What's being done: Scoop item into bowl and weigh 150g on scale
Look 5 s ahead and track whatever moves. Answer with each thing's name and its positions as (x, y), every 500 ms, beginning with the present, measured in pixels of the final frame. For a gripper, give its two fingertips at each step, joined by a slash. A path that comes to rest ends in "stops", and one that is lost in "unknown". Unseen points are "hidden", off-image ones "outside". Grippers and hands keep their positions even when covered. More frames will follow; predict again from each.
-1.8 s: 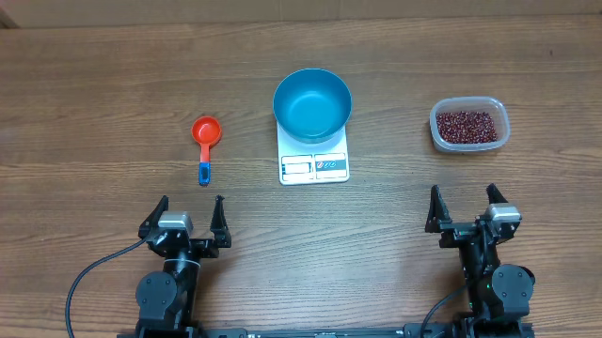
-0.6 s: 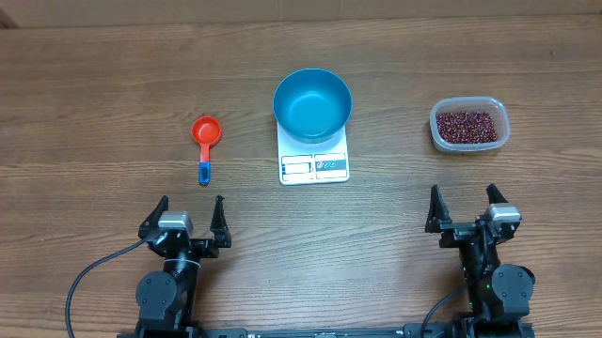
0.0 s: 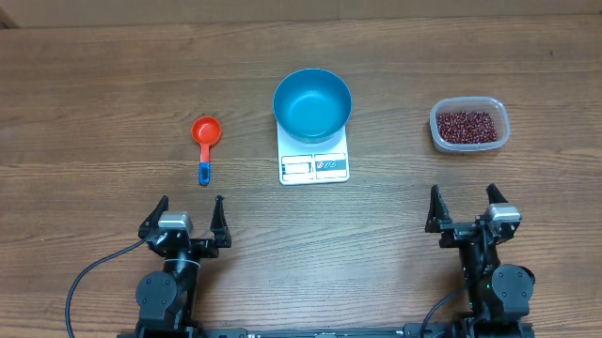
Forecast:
robot's left gripper: (170, 198)/(219, 198) (169, 198)/(219, 198) (170, 198)/(219, 198) (170, 198)/(219, 198) (169, 198)/(219, 198) (169, 198)/(219, 198) (170, 198)/(219, 198) (171, 198)/(220, 198) (175, 209)/(223, 208) (172, 219)/(220, 218) (170, 222)/(219, 220)

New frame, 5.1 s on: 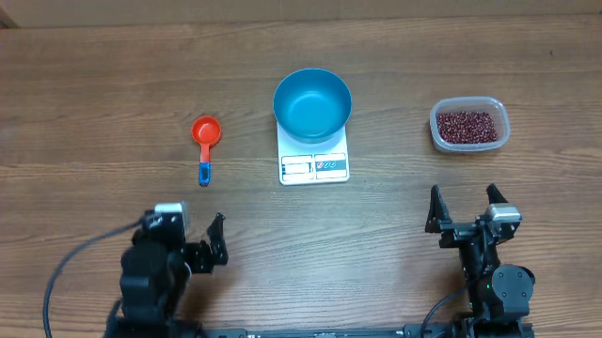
robot's left gripper: (170, 219)/(220, 216) (178, 199)/(226, 198) (183, 201)/(230, 200) (183, 201)/(230, 200) (183, 201)/(230, 200) (183, 201)/(230, 200) (183, 201)/(230, 200) (183, 201)/(230, 200) (183, 201)/(231, 200) (183, 201)/(231, 200) (180, 194)/(229, 194)

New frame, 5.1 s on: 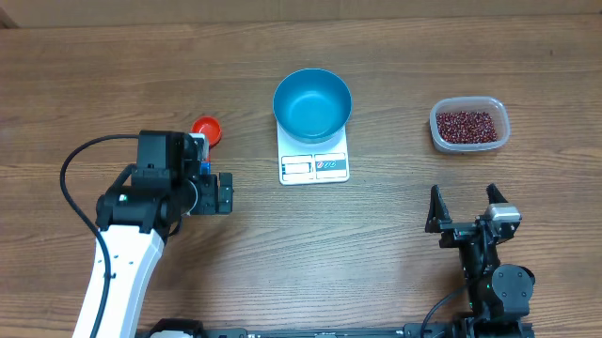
robot's left gripper: (181, 190)/(229, 190) (183, 191)/(231, 191) (178, 170)/(228, 170) (179, 168)/(229, 167) stops

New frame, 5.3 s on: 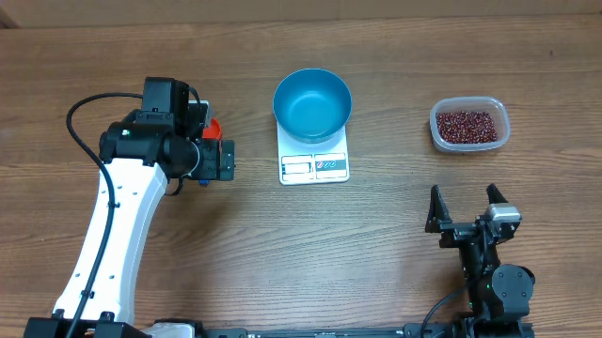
robot's left gripper: (183, 165)/(231, 164) (183, 160)/(231, 159) (186, 160)/(233, 159) (186, 156)/(233, 156) (188, 148)/(235, 150) (186, 130)/(234, 133) (184, 122)/(233, 126) (189, 116)/(237, 119) (189, 114)/(237, 118) (187, 104)/(236, 108) (187, 106)/(236, 112)

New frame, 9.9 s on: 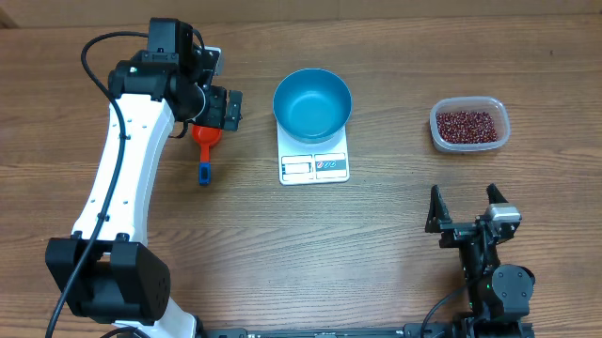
robot's left gripper: (192, 110)/(238, 115) (192, 110)/(239, 115) (192, 110)/(239, 115) (192, 110)/(239, 115) (192, 109)/(239, 114) (192, 104)/(239, 110) (195, 108)/(240, 113) (161, 112)/(207, 111) (148, 117)/(194, 116) (159, 131)/(202, 130) (163, 130)/(204, 129)

